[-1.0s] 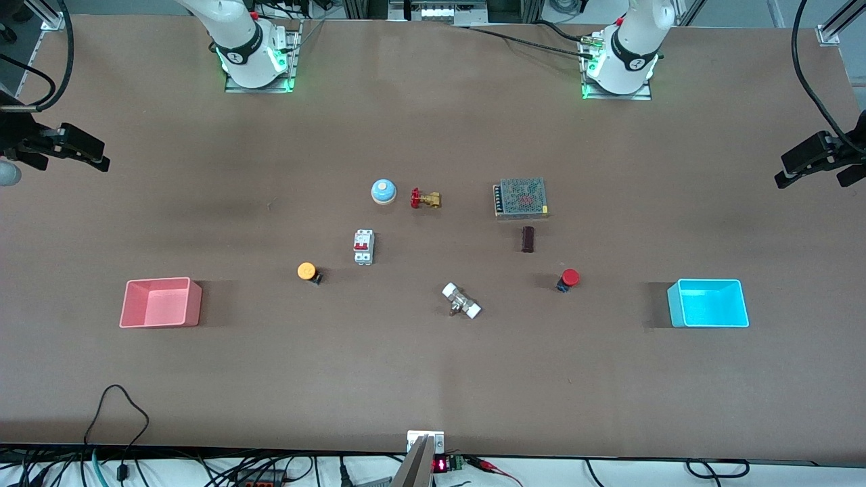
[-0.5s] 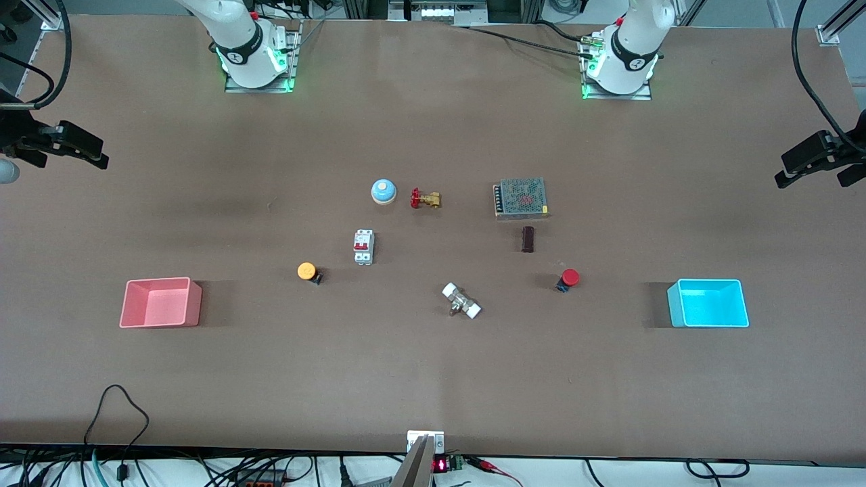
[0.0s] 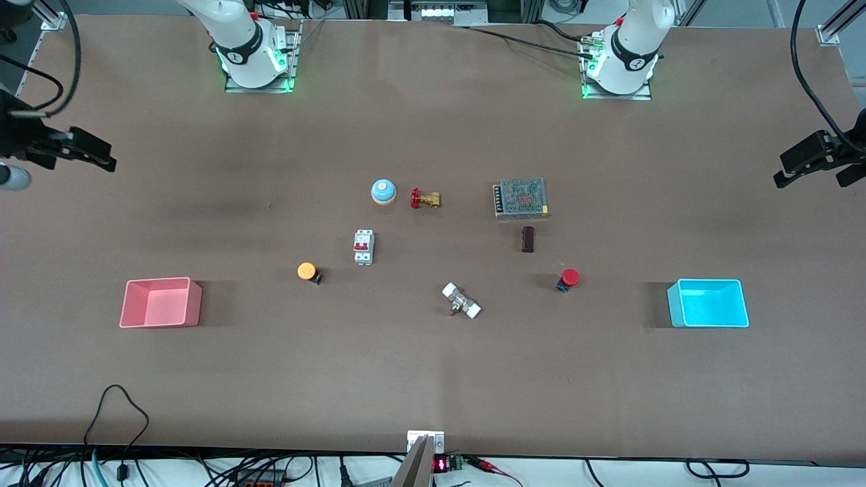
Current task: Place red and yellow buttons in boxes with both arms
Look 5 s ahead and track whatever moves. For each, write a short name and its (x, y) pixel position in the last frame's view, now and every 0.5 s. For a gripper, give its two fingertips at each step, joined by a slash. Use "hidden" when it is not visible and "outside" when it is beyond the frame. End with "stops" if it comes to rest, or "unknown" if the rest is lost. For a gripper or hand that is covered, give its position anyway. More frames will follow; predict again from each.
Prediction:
yellow push button: (310, 273) (310, 273) (310, 273) (310, 273) (310, 273) (310, 273) (310, 273) (310, 273) (309, 274) (290, 278) (224, 288)
red push button: (568, 280) (568, 280) (568, 280) (568, 280) (568, 280) (568, 280) (568, 280) (573, 283) (600, 293) (648, 303) (684, 303)
robot's left gripper: (778, 183)/(837, 182) (767, 184)/(824, 183) (707, 208)/(757, 205) (633, 250)/(677, 244) (581, 282)/(620, 273) (558, 286)/(593, 277) (558, 281)/(580, 275) (559, 280)/(575, 275) (590, 294)/(605, 289) (643, 298)/(659, 296) (683, 301)/(700, 299)
robot's right gripper: (57, 165)/(111, 167) (105, 209)/(155, 209) (197, 252)/(242, 252) (258, 269)/(298, 274) (277, 274)/(314, 281) (288, 275)/(323, 282) (295, 272)/(330, 278) (294, 271)/(328, 278) (301, 272)/(323, 276) (296, 279)/(312, 283) (223, 286)/(241, 290)

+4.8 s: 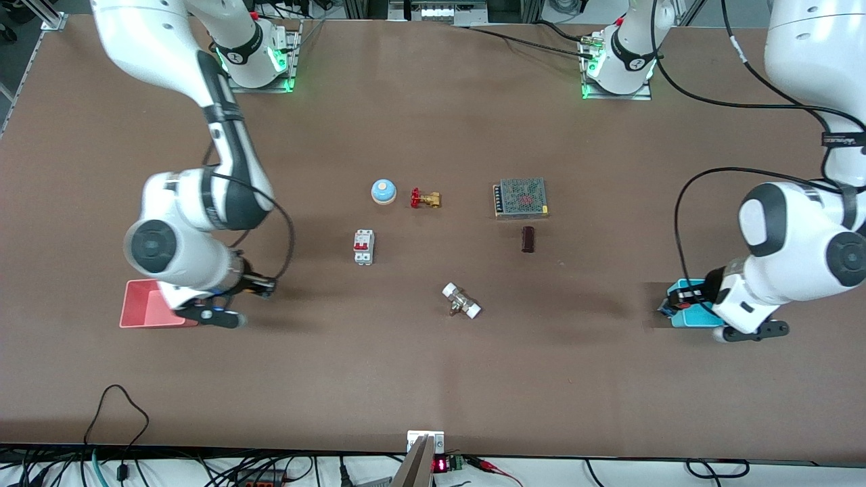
yellow push button: (257, 285) (165, 292) (162, 299) (160, 305) stops
red push button: (673, 304) (704, 302) stops
robot's left gripper: (671, 301)/(688, 299) (702, 299)/(719, 299) (711, 293)/(727, 294) (698, 294)/(715, 296) (692, 300)/(718, 303) (680, 311)/(715, 312) (692, 296)/(734, 295) (724, 247)/(775, 247) (747, 201)/(803, 202) (747, 174)/(805, 176) (743, 174)/(800, 175)
robot's right gripper: (253, 285)/(271, 289) (163, 295)/(181, 295) (148, 310)/(167, 308) (155, 308)/(174, 306) (154, 308)/(171, 307) (153, 310)/(180, 307) (130, 309)/(170, 305) (107, 276)/(151, 272) (83, 220)/(132, 215) (62, 209)/(114, 205) (60, 179)/(113, 177)

